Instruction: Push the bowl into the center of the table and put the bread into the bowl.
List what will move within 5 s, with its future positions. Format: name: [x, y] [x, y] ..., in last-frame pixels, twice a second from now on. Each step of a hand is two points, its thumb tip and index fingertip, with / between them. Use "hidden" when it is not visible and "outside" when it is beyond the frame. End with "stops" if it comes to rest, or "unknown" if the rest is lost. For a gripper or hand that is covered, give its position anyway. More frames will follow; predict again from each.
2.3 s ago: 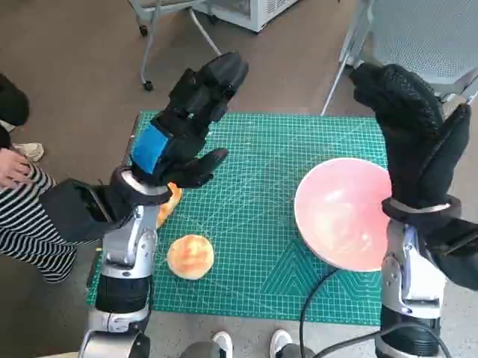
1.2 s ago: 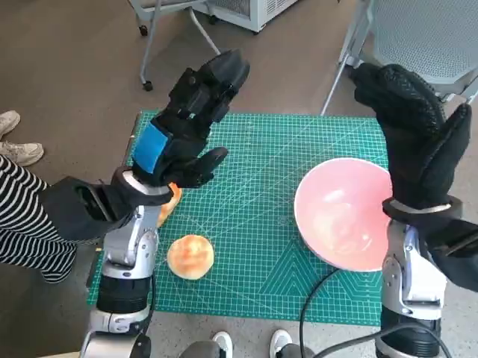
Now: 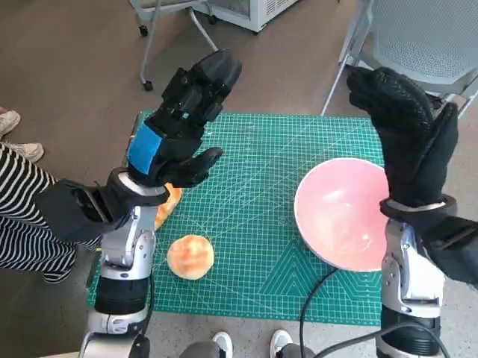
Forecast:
pink bowl: [356, 214] [356, 214] [356, 214] [356, 214] [356, 214] [352, 212] [342, 208] [316, 200] [298, 199] [288, 196] [285, 195]
left robot hand: [220, 151]/[228, 52] [221, 155]/[226, 57] [217, 157]/[219, 60] [214, 158]/[215, 63] [213, 158]/[214, 64] [209, 157]/[208, 63] [202, 157]/[200, 63] [196, 161]/[192, 68] [194, 161]/[187, 69] stops
right robot hand: [452, 106]/[379, 72] [455, 108]/[385, 75] outside outside [477, 205]/[465, 186] [458, 199]/[437, 182] [426, 188]/[395, 174] [400, 175]/[369, 162] [384, 161]/[351, 149] [378, 149]/[344, 139] [418, 142]/[379, 119]

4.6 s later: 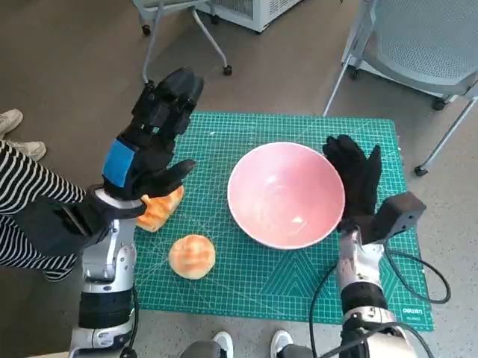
left robot hand: [193, 163]/[186, 71] [196, 162]/[189, 70] [198, 160]/[192, 70] [202, 161]/[200, 66] [207, 161]/[208, 61] [164, 169]/[172, 75] [139, 203]/[147, 111] [144, 218]/[152, 135] [155, 224]/[156, 153] [162, 222]/[160, 162] [167, 218]/[163, 168]
right robot hand: [377, 147]/[344, 136] [428, 141]/[388, 114] [477, 135]/[433, 92] [466, 132]/[407, 91] [453, 128]/[381, 89] [450, 127]/[379, 87] [447, 128]/[376, 89] stops

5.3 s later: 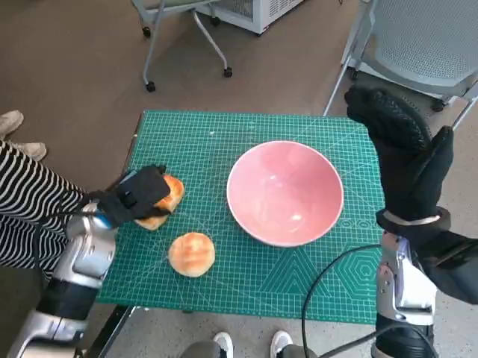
oblong ridged bread: [158, 202] [159, 203] [163, 191] [185, 162] [232, 150] [274, 163] [280, 184] [278, 193] [275, 198] [277, 207] [277, 207]
left robot hand: [169, 212]/[165, 169] [166, 210]/[171, 172] [170, 201]/[179, 163] [194, 183]/[205, 141] [237, 176]/[258, 138] [275, 188]/[304, 155] [278, 207]/[309, 176] [258, 210]/[292, 165] [233, 209]/[271, 145] [181, 217]/[223, 144] [151, 250]/[195, 182]
right robot hand: [447, 129]/[376, 92] [446, 129]/[375, 92] [445, 129]/[374, 93] [444, 129]/[374, 94] [447, 129]/[377, 94] [452, 131]/[381, 94] [455, 136]/[386, 96] [455, 138]/[386, 98] [453, 140]/[386, 100] stops

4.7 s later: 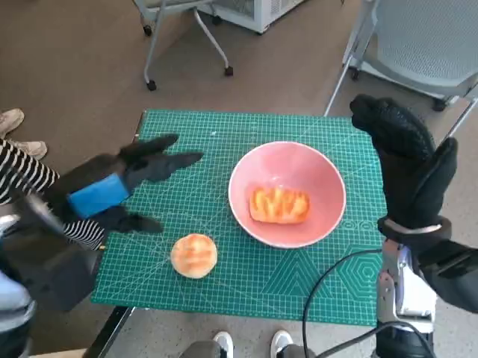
round bread bun: [190, 257] [190, 257] [190, 257] [190, 257] [192, 253] [192, 250] [205, 229] [228, 194] [252, 159] [298, 164] [302, 186]
left robot hand: [161, 227]/[202, 155] [145, 266]/[191, 200] [155, 285]/[204, 223] [167, 300]/[216, 244] [182, 293]/[223, 243] [191, 279]/[223, 245] [209, 254]/[238, 228] [234, 222]/[264, 195] [258, 190]/[290, 162] [299, 190]/[333, 169] [296, 205]/[335, 186]
right robot hand: [452, 140]/[385, 101] [452, 140]/[384, 102] [453, 139]/[384, 102] [454, 138]/[385, 102] [455, 139]/[386, 102] [454, 139]/[386, 103] [454, 139]/[386, 103] [454, 139]/[386, 102] [454, 138]/[386, 102] [456, 140]/[388, 103] [461, 144]/[393, 105]

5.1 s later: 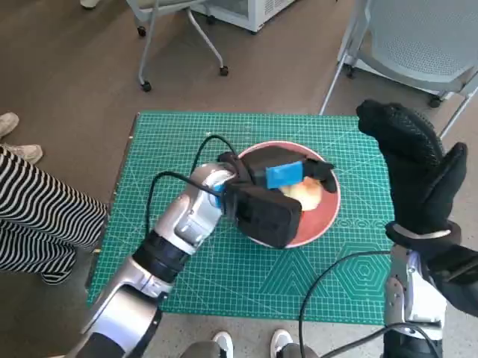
round bread bun: [300, 191] [291, 184] [290, 183] stops
left robot hand: [293, 209]/[333, 189] [287, 210]/[332, 164] [262, 189]/[293, 118] [238, 167]/[253, 72] [219, 151]/[223, 36] [223, 152]/[229, 40] [227, 152]/[234, 43] [231, 153]/[240, 45] [235, 152]/[246, 43] [237, 150]/[250, 43] [238, 149]/[253, 42]
right robot hand: [462, 145]/[394, 106] [462, 145]/[394, 106] [463, 134]/[392, 93] [465, 122]/[390, 81] [466, 112]/[388, 70] [464, 108]/[387, 67] [463, 104]/[386, 64] [461, 100]/[385, 61] stops

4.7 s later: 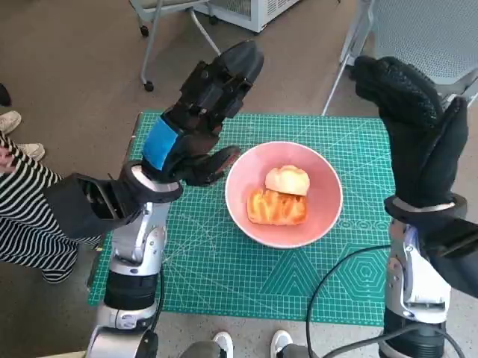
left robot hand: [238, 150]/[252, 43] [238, 149]/[253, 42] [238, 148]/[254, 41] [239, 149]/[256, 40] [240, 150]/[257, 39] [240, 152]/[258, 41] [240, 155]/[260, 44] [240, 155]/[260, 44] [240, 155]/[260, 44] [241, 157]/[262, 47] [242, 159]/[264, 51]
right robot hand: [462, 98]/[386, 60] [463, 100]/[387, 60] [464, 102]/[388, 61] [464, 103]/[389, 62] [464, 104]/[389, 63] [464, 106]/[389, 66] [465, 109]/[390, 69] stops

